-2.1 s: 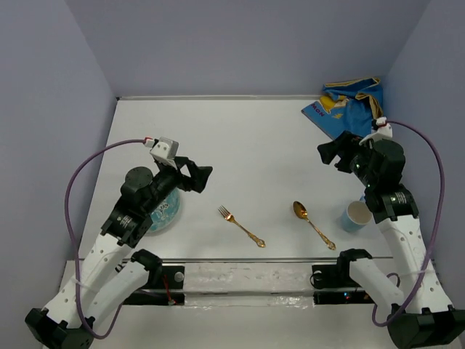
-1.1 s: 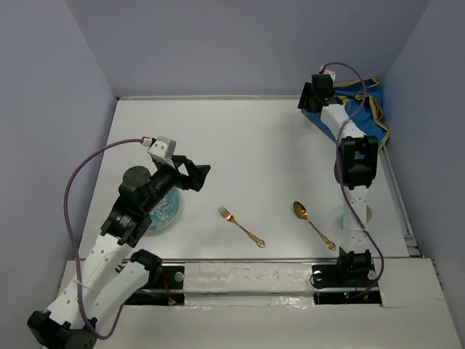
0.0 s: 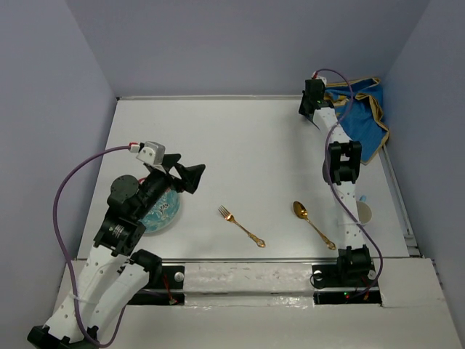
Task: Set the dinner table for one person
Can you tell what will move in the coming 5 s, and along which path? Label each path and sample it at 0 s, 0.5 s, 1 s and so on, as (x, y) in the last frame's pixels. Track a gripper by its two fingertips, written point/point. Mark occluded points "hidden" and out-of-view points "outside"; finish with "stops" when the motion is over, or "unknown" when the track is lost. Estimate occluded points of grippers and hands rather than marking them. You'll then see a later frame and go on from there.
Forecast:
blue Pikachu placemat: (352, 117) (319, 124) (261, 140) (247, 146) (249, 142) (250, 139) (254, 130) (247, 69) (247, 128) (248, 146) (248, 156)
robot's left gripper: (181, 155)/(204, 164) (181, 155)/(203, 163) (189, 157)/(204, 157) (189, 166)/(204, 160) (180, 159)/(194, 149) (186, 150)/(186, 149) (176, 107)/(176, 107) (174, 35)/(174, 35) (188, 150)/(188, 150) (188, 166)/(188, 166) (184, 181)/(188, 179)
robot's right gripper: (303, 111)/(305, 112) (279, 113)/(279, 113) (265, 154)/(265, 154) (284, 127)/(284, 127) (288, 131)/(288, 131) (288, 132)/(288, 132) (306, 103)/(306, 103) (332, 30)/(332, 30) (311, 146)/(311, 146) (312, 166)/(312, 166) (316, 172)/(323, 175)

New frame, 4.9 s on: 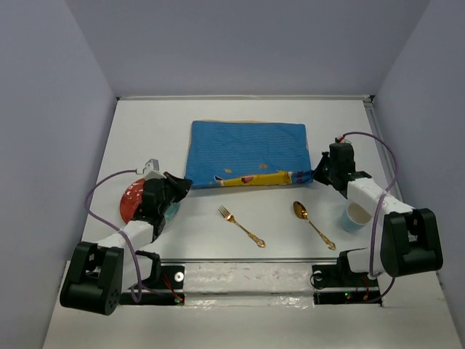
red and teal plate: (151, 204) (151, 204) (151, 204) (151, 204) (151, 204) (149, 207) (180, 179) (241, 141) (243, 157) (245, 160) (247, 161)
robot's left gripper: (189, 179)/(189, 179) (180, 178)/(188, 173) (160, 148)/(180, 145) (134, 155)/(162, 154) (139, 161)/(166, 161) (137, 162)/(164, 162) (124, 165)/(151, 160) (127, 164)/(154, 161) (131, 163)/(158, 160) stops
robot's right gripper: (314, 174)/(315, 174) (314, 172)/(328, 178) (266, 173)/(267, 173) (184, 200)/(193, 201) (172, 200)/(179, 202) (171, 211)/(171, 211) (195, 193)/(195, 193) (261, 149)/(261, 149) (260, 166)/(260, 167) (262, 169)/(263, 170) (260, 164)/(270, 173)

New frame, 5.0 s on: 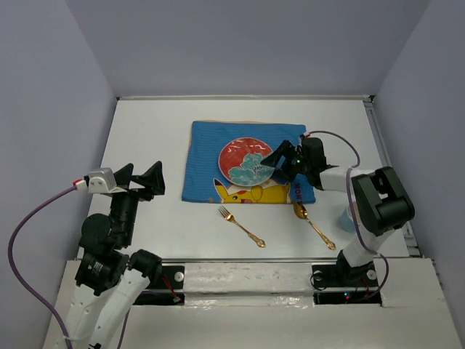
light blue mug: (356, 216) (356, 216) (356, 216) (357, 217) (345, 194) (302, 137) (291, 126) stops
robot's left gripper: (132, 163)/(159, 161) (130, 167)/(156, 167) (127, 174)/(151, 176) (126, 175)/(150, 177) (127, 175)/(151, 177) (136, 170)/(162, 170) (142, 167)/(169, 167) stops
robot's right gripper: (261, 163)/(271, 172) (309, 157)/(321, 163) (344, 190)/(357, 199) (348, 206)/(354, 210) (356, 181)/(356, 181) (296, 131)/(296, 131) (285, 122)/(285, 122) (286, 124)/(291, 123) (275, 129)/(294, 125) (238, 217)/(248, 210) (233, 229)/(238, 226)

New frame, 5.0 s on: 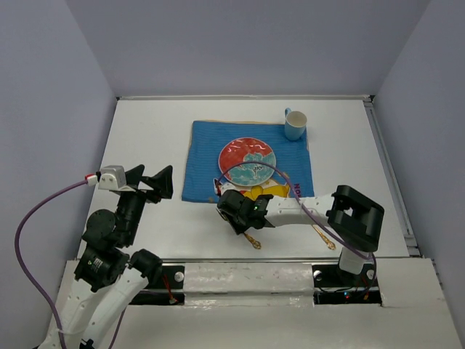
gold fork: (238, 228) (208, 181) (204, 167) (205, 166) (204, 162) stops
gold spoon: (313, 225) (313, 225) hidden hidden hidden (313, 225) (313, 225) (310, 225) (299, 228) (289, 230) (290, 228)
robot's right gripper: (234, 228)/(236, 226) (210, 196)/(210, 196) (206, 160)/(206, 160) (207, 160)/(207, 160) (198, 156)/(209, 158) (228, 158)/(240, 156) (292, 224)/(317, 226) (296, 217)/(316, 219) (290, 222)/(294, 222) (278, 223)/(287, 223) (288, 227)/(288, 227)

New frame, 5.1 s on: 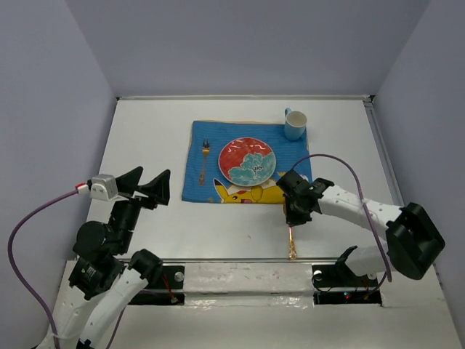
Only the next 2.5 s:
gold spoon: (290, 228) (286, 167) (282, 160) stops
robot's right gripper: (290, 224)/(290, 224) (288, 162)/(288, 162) (284, 156)/(284, 156) (283, 156)/(285, 156) (282, 154)/(287, 154) (314, 142)/(337, 140)

